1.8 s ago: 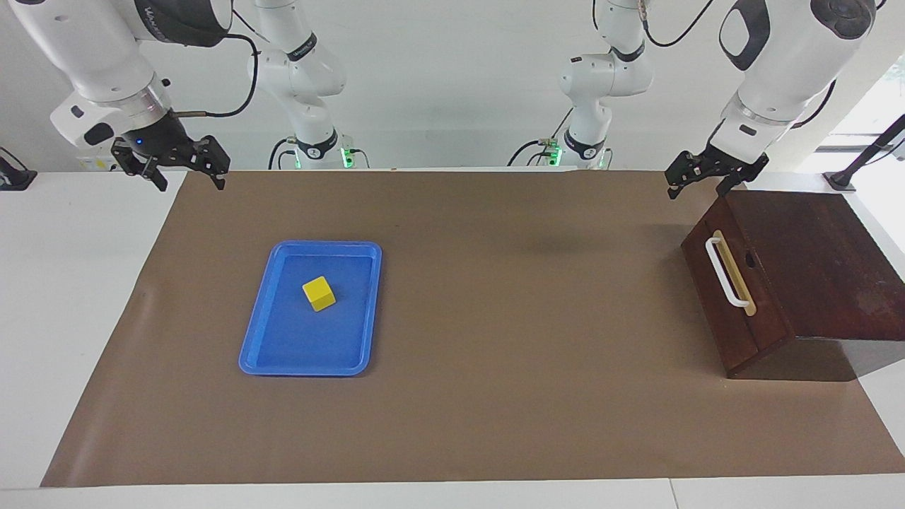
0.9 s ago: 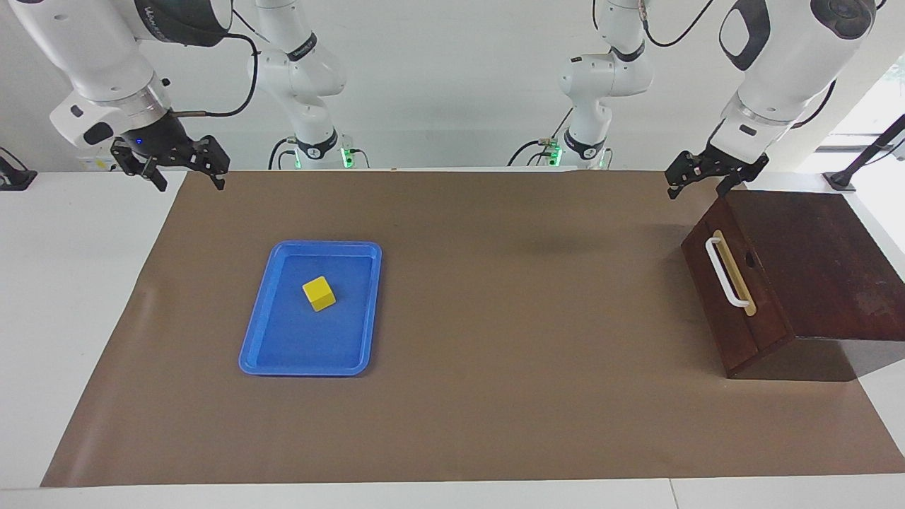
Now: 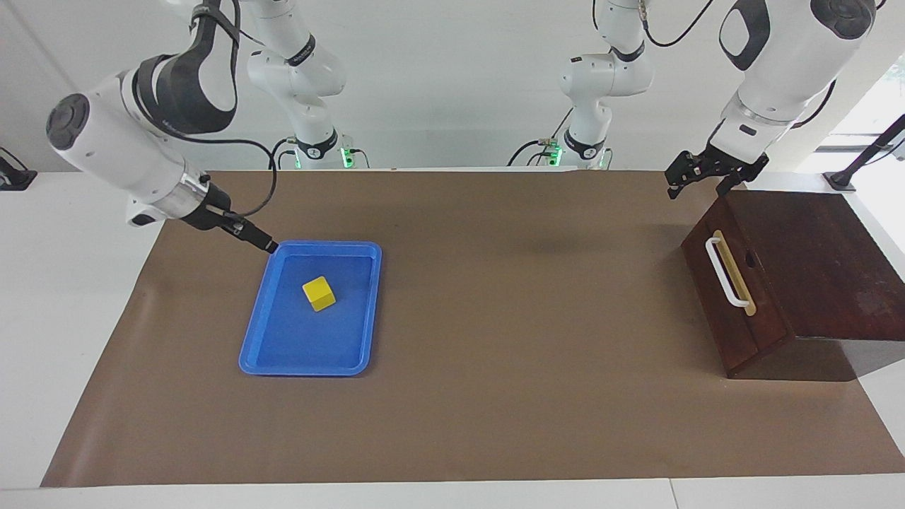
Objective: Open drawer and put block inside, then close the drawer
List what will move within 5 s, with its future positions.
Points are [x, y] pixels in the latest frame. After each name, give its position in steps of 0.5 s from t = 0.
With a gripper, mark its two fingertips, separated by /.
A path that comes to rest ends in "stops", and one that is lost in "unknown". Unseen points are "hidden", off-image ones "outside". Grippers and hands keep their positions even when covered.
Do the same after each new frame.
yellow block: [320, 294] [320, 294] [320, 294] [320, 294] [320, 294] [320, 294] [319, 295] [316, 298] [320, 284] [376, 257] [439, 245]
robot's right gripper: [246, 234]/[275, 250] [278, 255]/[295, 281] [288, 272]/[306, 299] [296, 290]/[309, 320] [303, 283]/[318, 312] [305, 280]/[321, 310] [312, 286]/[321, 303] [310, 290]/[318, 308] [310, 277]/[314, 298] [367, 239]/[370, 263] [437, 230]/[441, 253]

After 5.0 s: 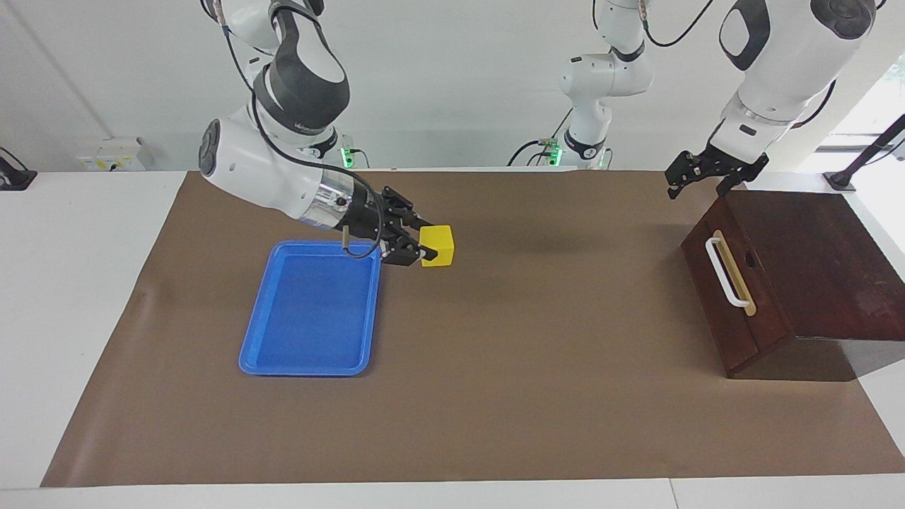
yellow block: [437, 246] [464, 237] [491, 229] [491, 228] [488, 229] [483, 233] [477, 236] [475, 236] [475, 236] [468, 238] [463, 240]
robot's left gripper: [674, 195]/[719, 192] [672, 195]/[718, 192] [637, 199]/[683, 196] [632, 241]/[679, 235] [669, 280]/[715, 272] [672, 284]/[717, 276] [688, 284]/[734, 275] [693, 287]/[739, 278] [686, 288]/[732, 280] [682, 289]/[728, 281] [668, 289]/[713, 282]
robot's right gripper: [432, 231]/[436, 254] [470, 221]/[475, 244] [485, 215]/[489, 237] [485, 214]/[488, 236] [483, 215]/[486, 237] [477, 219]/[479, 242] [472, 222]/[474, 245] [470, 222]/[472, 245] [470, 223]/[472, 245] [464, 224]/[466, 247] [458, 225]/[459, 249]

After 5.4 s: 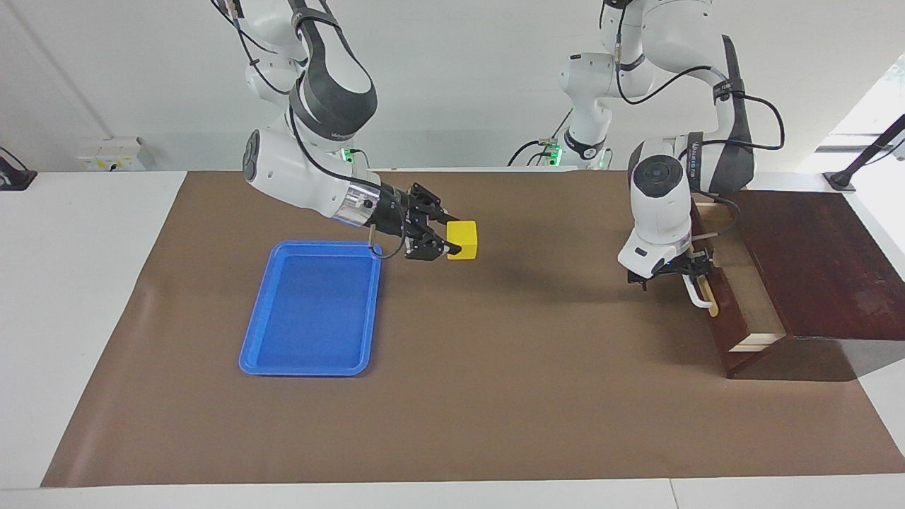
yellow block: [461, 240] [461, 240] [461, 240] [461, 240] [461, 240] [461, 240] [461, 240] [461, 240] [467, 236] [478, 233] [492, 227]
wooden drawer with white handle: [731, 273] [720, 273] [718, 273] stops
robot's left gripper: [649, 288]/[694, 282] [633, 287]/[677, 282] [630, 285]/[674, 280] [626, 285]/[670, 280] [624, 284]/[668, 279] [622, 280]/[666, 275] [624, 269]/[670, 264] [616, 241]/[661, 230] [575, 236]/[594, 207] [562, 230]/[558, 196] [521, 235]/[513, 200]
robot's right gripper: [457, 226]/[459, 249] [457, 225]/[458, 249] [457, 225]/[458, 249] [457, 225]/[458, 249] [457, 225]/[458, 249] [457, 225]/[458, 249] [457, 225]/[458, 249] [457, 225]/[459, 248] [463, 222]/[464, 246] [473, 219]/[475, 242] [489, 213]/[492, 236]

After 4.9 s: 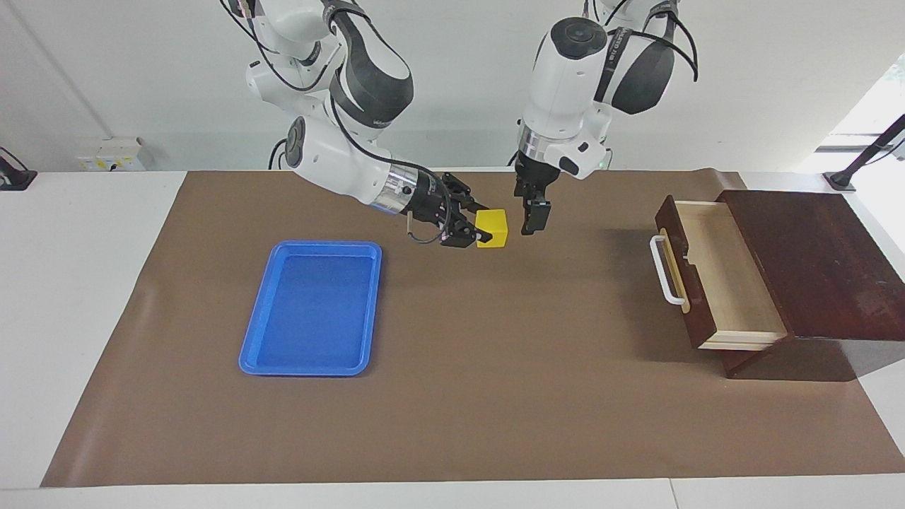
yellow block: [491, 228] [496, 226] [496, 226] [496, 226] [496, 226] [496, 226] [495, 226] [497, 227] [516, 234] [611, 246] [703, 252]
robot's left gripper: [528, 233]/[520, 198] [518, 239]/[510, 203] [516, 249]/[507, 212] [514, 249]/[506, 212] [515, 248]/[507, 211] [511, 245]/[503, 209] [509, 242]/[505, 221] [508, 244]/[504, 222] [528, 250]/[524, 228] [623, 265]/[620, 241] [718, 270]/[714, 246]
robot's right gripper: [486, 214]/[489, 237] [490, 213]/[493, 235] [490, 213]/[493, 235] [490, 213]/[493, 235] [490, 213]/[493, 235] [490, 213]/[493, 235] [491, 212]/[494, 234] [490, 209]/[493, 237] [480, 207]/[482, 247] [392, 240]/[393, 279] [318, 244]/[343, 267]

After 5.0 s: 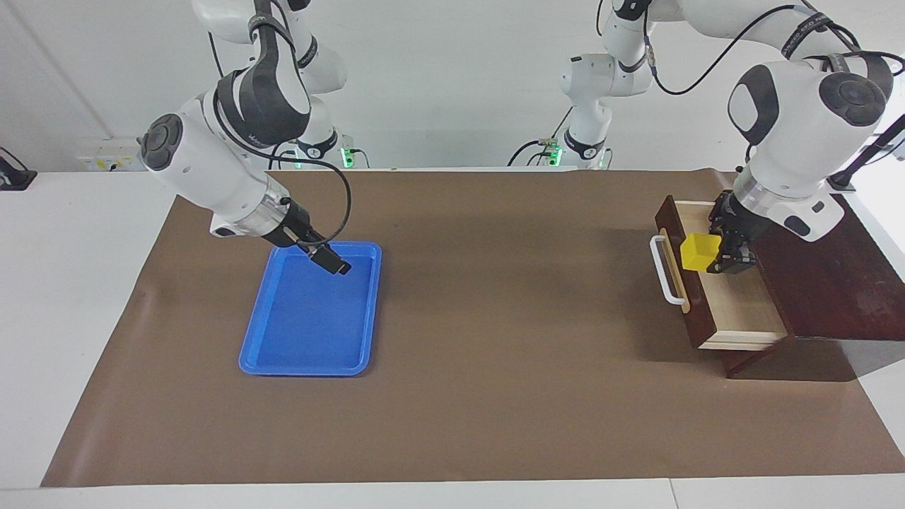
yellow block: [700, 252] [727, 260] [720, 263] [718, 267] stops
robot's left gripper: [713, 269]/[709, 246] [736, 276]/[730, 255] [738, 278]/[731, 257] [730, 284]/[723, 263] [729, 285]/[721, 265] [735, 288]/[724, 258] [750, 270]/[734, 234] [760, 228]/[751, 195] [735, 208]/[758, 185] [704, 195]/[746, 185] [685, 190]/[729, 183]
robot's right gripper: [324, 244]/[347, 269] [246, 235]/[288, 241] [191, 199]/[243, 195] [193, 176]/[244, 172] [187, 183]/[237, 180] stops

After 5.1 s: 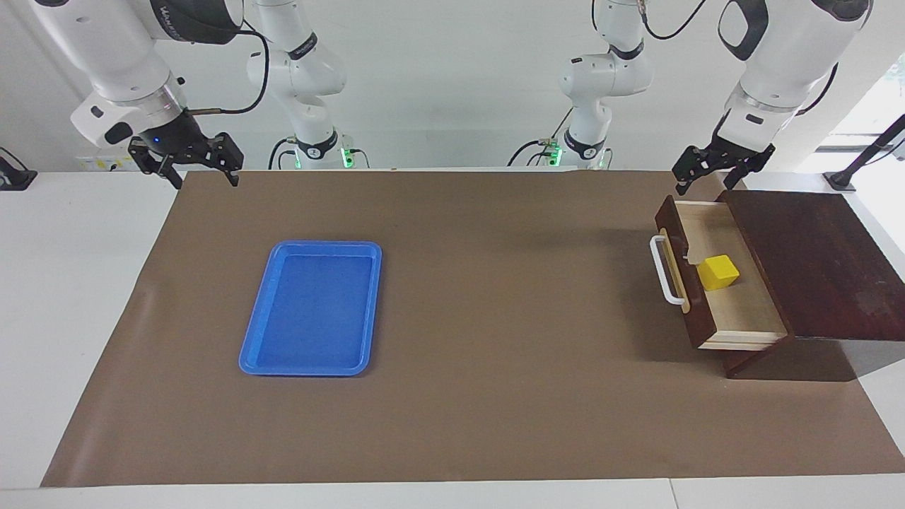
yellow block: [717, 271] [717, 271] [717, 271] [717, 271] [717, 271] [717, 271] [717, 271] [732, 271] [760, 271] hidden hidden
wooden drawer with white handle: [713, 273] [713, 273] [713, 273] [713, 273] [713, 273] [713, 273] [713, 273] [724, 273] [745, 273] [756, 273] [756, 273]
robot's left gripper: [683, 191]/[727, 185] [675, 198]/[719, 193] [669, 198]/[714, 194] [665, 204]/[710, 201] [631, 241]/[673, 240] [629, 251]/[671, 251] [629, 252]/[671, 251] [637, 252]/[679, 251] [686, 256]/[727, 253] [704, 254]/[745, 251] [696, 207]/[741, 205]

